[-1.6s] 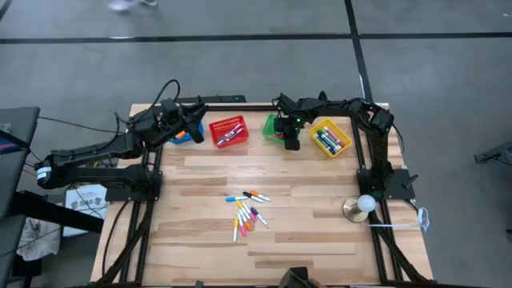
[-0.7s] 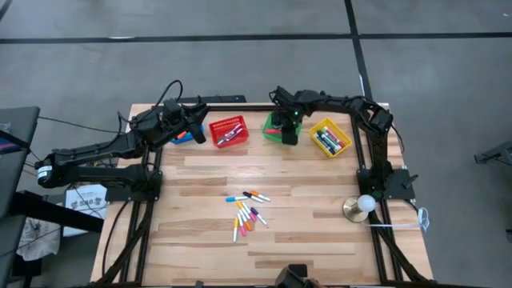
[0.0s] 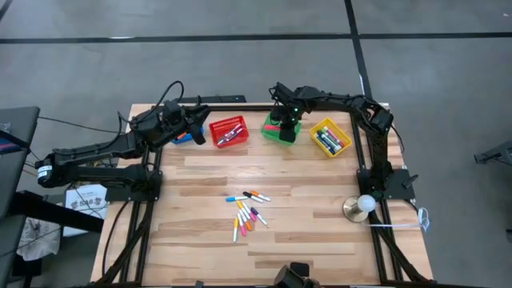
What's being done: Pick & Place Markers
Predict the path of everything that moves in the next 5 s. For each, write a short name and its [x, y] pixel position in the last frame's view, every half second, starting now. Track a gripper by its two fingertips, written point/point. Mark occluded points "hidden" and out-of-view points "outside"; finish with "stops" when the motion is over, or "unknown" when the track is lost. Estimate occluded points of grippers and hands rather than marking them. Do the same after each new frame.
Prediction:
pink highlighter: [277, 129] [272, 122] [268, 115] [243, 116] [226, 121] [218, 127] [215, 129] [209, 127] [199, 126] [192, 124] [187, 121]
robot's left gripper: [209, 106]/[211, 109] [212, 110]/[214, 113] [215, 115]/[217, 118] [219, 125]/[220, 129] [219, 122]/[220, 131] [224, 125]/[225, 134] [225, 129]/[225, 132] [221, 127]/[221, 131] [207, 124]/[208, 127] [195, 127]/[198, 129] [191, 124]/[194, 126]
robot's right gripper: [282, 132]/[282, 130] [283, 129]/[284, 127] [279, 122]/[280, 120] [243, 113]/[243, 110] [226, 132]/[226, 129] [219, 138]/[219, 135] [220, 138]/[219, 133] [219, 140]/[219, 126] [227, 131]/[227, 117] [238, 141]/[239, 128] [244, 146]/[245, 134]

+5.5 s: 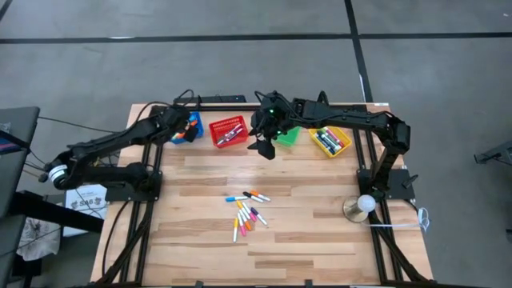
robot's left gripper: [178, 116]/[181, 118] [176, 118]/[180, 120] [176, 117]/[183, 121] [200, 127]/[203, 132] [199, 160]/[196, 167] [202, 175]/[197, 182] [207, 184]/[202, 190] [210, 184]/[205, 190] stops
robot's right gripper: [248, 149]/[249, 137] [251, 151]/[252, 139] [254, 153]/[255, 141] [260, 160]/[261, 148] [262, 176]/[263, 163] [259, 189]/[263, 175] [260, 203]/[264, 190] [266, 205]/[267, 192] [266, 201]/[266, 189] [266, 203]/[266, 193] [269, 201]/[269, 198]

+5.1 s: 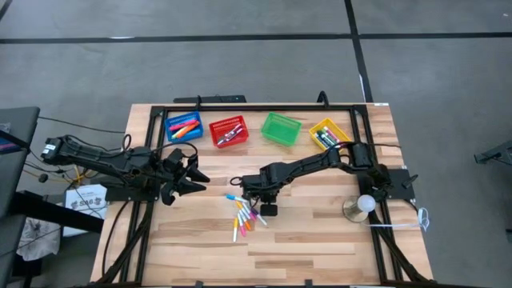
robot's left gripper: [211, 182]/[206, 188] [211, 182]/[206, 188] [211, 182]/[206, 188] [210, 182]/[206, 188] [211, 179]/[207, 186] [213, 171]/[210, 178] [213, 169]/[210, 176] [212, 173]/[209, 179] [214, 178]/[212, 184] [204, 211]/[197, 216] [196, 223]/[188, 228]
robot's right gripper: [269, 200]/[269, 198] [275, 196]/[275, 194] [276, 192]/[276, 190] [264, 172]/[264, 170] [278, 132]/[278, 131] [288, 124]/[289, 122] [284, 128]/[286, 125] [276, 135]/[279, 131] [250, 167]/[252, 162] [242, 180]/[246, 176] [249, 194]/[254, 191]

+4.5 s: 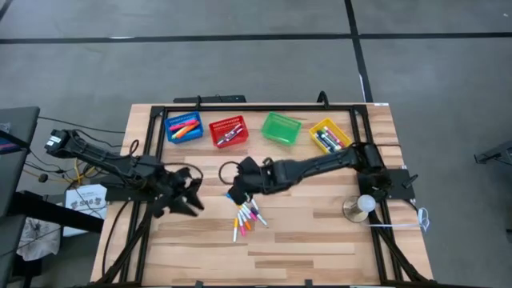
white marker with blue cap: [237, 198] [237, 198] [237, 198] [237, 198] [238, 198] [232, 198] [225, 197] stops
robot's left gripper: [204, 211]/[197, 216] [196, 223]/[188, 228] [196, 222]/[188, 227] [197, 221]/[189, 226] [199, 220]/[191, 226] [199, 220]/[192, 226] [199, 220]/[192, 226] [201, 218]/[194, 224] [206, 212]/[200, 218] [211, 202]/[207, 208] [211, 202]/[207, 208]
robot's right gripper: [242, 180]/[246, 176] [249, 194]/[254, 191] [245, 197]/[250, 194] [246, 197]/[249, 193] [245, 198]/[251, 192] [247, 200]/[254, 194] [251, 199]/[253, 197] [252, 191]/[253, 189] [259, 151]/[261, 149] [276, 124]/[278, 122] [282, 126]/[284, 124]

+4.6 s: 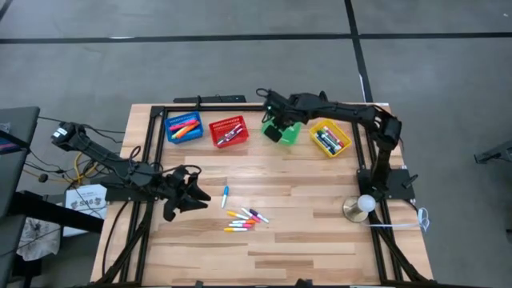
robot's left gripper: [211, 200]/[208, 206] [211, 201]/[207, 207] [219, 192]/[217, 199] [228, 199]/[230, 201] [231, 194]/[231, 197] [228, 186]/[229, 188] [220, 173]/[224, 174] [221, 183]/[225, 185] [223, 184]/[226, 185] [224, 179]/[227, 181] [223, 182]/[229, 186]
robot's right gripper: [278, 123]/[279, 121] [283, 127]/[285, 125] [275, 132]/[277, 129] [254, 132]/[256, 129] [256, 138]/[258, 134] [260, 151]/[262, 148] [275, 170]/[276, 166] [278, 177]/[280, 174] stops

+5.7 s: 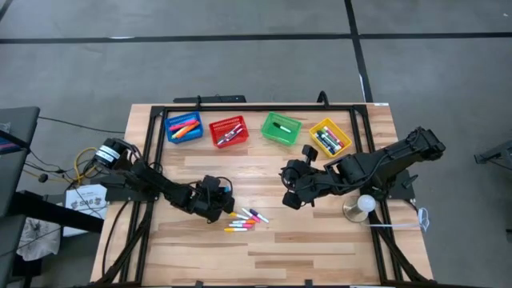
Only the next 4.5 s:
white marker with blue cap: [225, 197] [225, 197] [225, 198] [226, 198] [229, 194] [230, 176] [222, 159] [226, 164] stops
robot's left gripper: [226, 189]/[232, 192] [224, 188]/[230, 193] [225, 189]/[228, 193] [229, 192]/[231, 194] [237, 192]/[239, 194] [234, 167]/[236, 169] [228, 152]/[229, 154] [232, 159]/[233, 161] stops
robot's right gripper: [280, 174]/[281, 170] [280, 174]/[281, 170] [280, 174]/[281, 170] [280, 174]/[281, 170] [280, 174]/[281, 170] [277, 178]/[278, 175] [251, 185]/[251, 181] [232, 192]/[230, 183] [227, 175]/[227, 166] [226, 173]/[226, 166]

